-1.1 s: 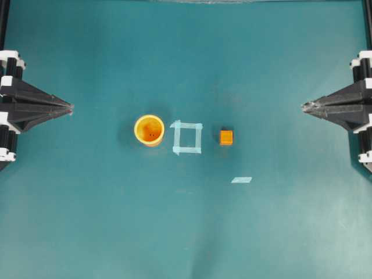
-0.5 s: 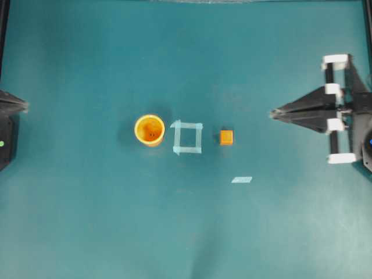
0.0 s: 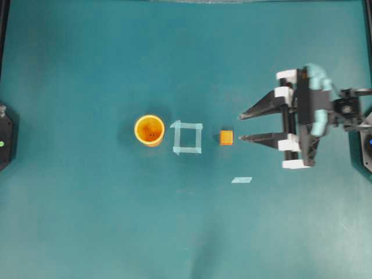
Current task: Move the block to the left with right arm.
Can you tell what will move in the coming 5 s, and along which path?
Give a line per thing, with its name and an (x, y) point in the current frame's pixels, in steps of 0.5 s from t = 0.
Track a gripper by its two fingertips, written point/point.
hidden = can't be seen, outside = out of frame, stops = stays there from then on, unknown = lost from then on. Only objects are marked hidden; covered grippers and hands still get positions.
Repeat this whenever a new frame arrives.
orange block: (226, 138) (226, 138) (226, 138) (226, 138) (230, 133) (229, 121) (185, 107) (114, 101) (78, 105) (67, 107) (73, 115)
robot's left gripper: outside (2, 103)/(1, 108) (2, 103)/(1, 108) (3, 103)/(2, 108) (4, 105)/(3, 111) outside outside outside outside stops
robot's right gripper: (244, 146)/(242, 108) (229, 158)/(227, 125) (224, 151)/(224, 118) (221, 151)/(221, 122) (225, 146)/(225, 120) (228, 137)/(228, 108) (182, 124)/(183, 92) (101, 118)/(103, 85) (69, 120)/(72, 88) (58, 121)/(63, 90) (63, 128)/(68, 99)

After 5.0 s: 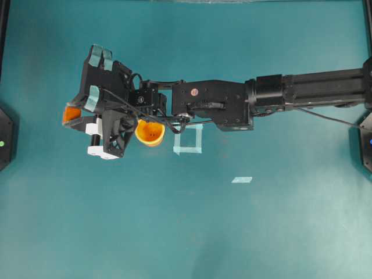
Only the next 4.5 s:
orange block: (73, 115) (72, 116) (72, 120) (70, 127) (66, 125) (66, 120) (66, 115) (66, 112) stops
robot's right gripper: (63, 128)/(68, 99) (63, 128)/(69, 99) (63, 134)/(68, 104) (61, 141)/(66, 111) (57, 140)/(62, 110) (57, 141)/(62, 110) (57, 134)/(62, 104) (57, 125)/(63, 95) stops

